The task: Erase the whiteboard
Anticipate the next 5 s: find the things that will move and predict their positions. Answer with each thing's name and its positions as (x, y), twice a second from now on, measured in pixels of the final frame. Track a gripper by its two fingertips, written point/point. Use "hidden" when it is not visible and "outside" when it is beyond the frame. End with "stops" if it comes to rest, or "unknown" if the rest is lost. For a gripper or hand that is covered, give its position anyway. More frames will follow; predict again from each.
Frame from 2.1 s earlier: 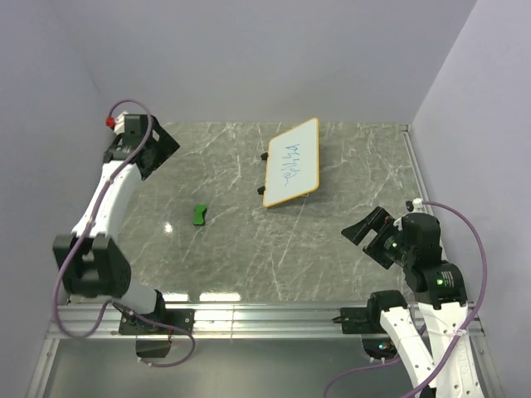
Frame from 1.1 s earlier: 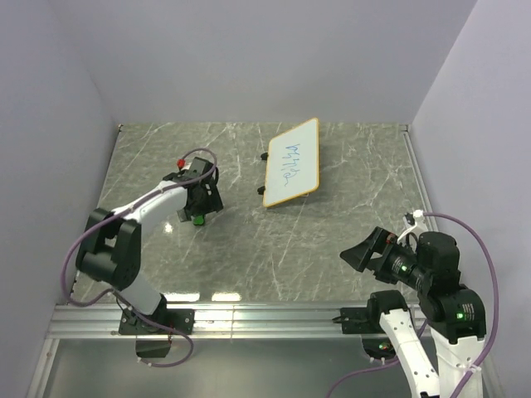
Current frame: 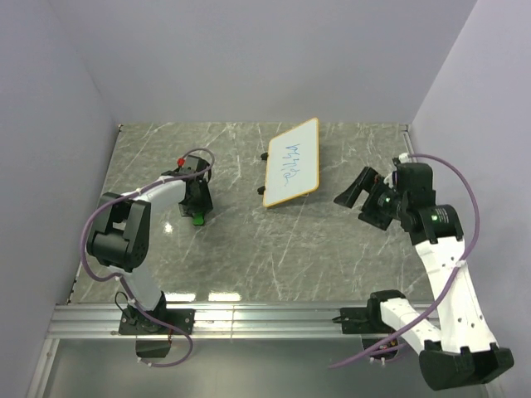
green eraser: (200, 215) (200, 215) (200, 215) (212, 205) (245, 177) (286, 172) (282, 180) (282, 176) (296, 166) (285, 170) (278, 175)
robot's left gripper: (192, 214)/(207, 211) (195, 212)/(204, 210) (196, 213)/(204, 211) (198, 212)/(204, 211) (246, 166)/(252, 165) (292, 173)/(297, 172) (293, 172)/(298, 171) (267, 183)/(271, 181) (301, 163)/(305, 162) (277, 170)/(281, 168) (273, 176)/(278, 174)
robot's right gripper: (337, 200)/(359, 215) (336, 190)/(358, 205) (330, 141)/(350, 158) (319, 144)/(337, 159) (311, 150)/(323, 160) (309, 160)/(310, 161) (310, 160)/(310, 160) (310, 159)/(310, 159) (312, 160)/(312, 160) (311, 162)/(311, 162) (309, 169)/(309, 169)

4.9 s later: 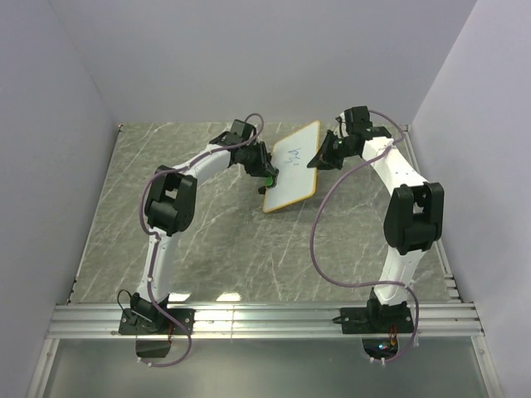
green eraser: (271, 177) (296, 167) (294, 164) (285, 161) (274, 161) (276, 160) (301, 153) (276, 161) (210, 147) (197, 197) (194, 211)
yellow-framed whiteboard: (293, 167) (292, 169) (292, 169) (291, 169) (290, 171) (290, 172) (285, 176) (280, 177) (278, 176) (280, 166) (282, 168)
robot's left gripper: (272, 176)/(276, 175) (297, 164)/(302, 163) (291, 160)/(295, 159) (285, 159)/(288, 158) (271, 160)/(275, 158) (278, 158)/(282, 157) (303, 150)/(307, 149) (273, 158)/(276, 156) (207, 143)/(211, 140) (194, 197)/(198, 194) (179, 212)/(198, 201)
robot's right gripper: (309, 168)/(309, 168) (308, 170)/(308, 170) (308, 170)/(308, 170) (307, 170)/(307, 170) (303, 171)/(303, 171) (303, 175)/(303, 175) (299, 180)/(299, 180) (295, 181)/(295, 181) (295, 177)/(295, 177) (296, 166)/(296, 166) (295, 178)/(312, 187)

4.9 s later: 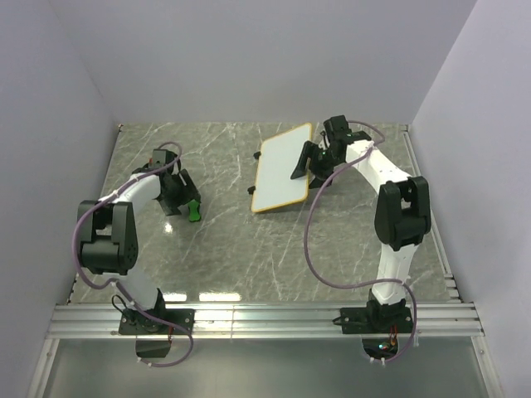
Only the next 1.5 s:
robot's left gripper: (181, 212)/(199, 201) (178, 195)/(201, 183) (197, 192)/(224, 182) (201, 184)/(230, 173)
robot's right gripper: (294, 177)/(310, 186) (316, 180)/(335, 188) (334, 205)/(354, 215) (327, 212)/(348, 219)

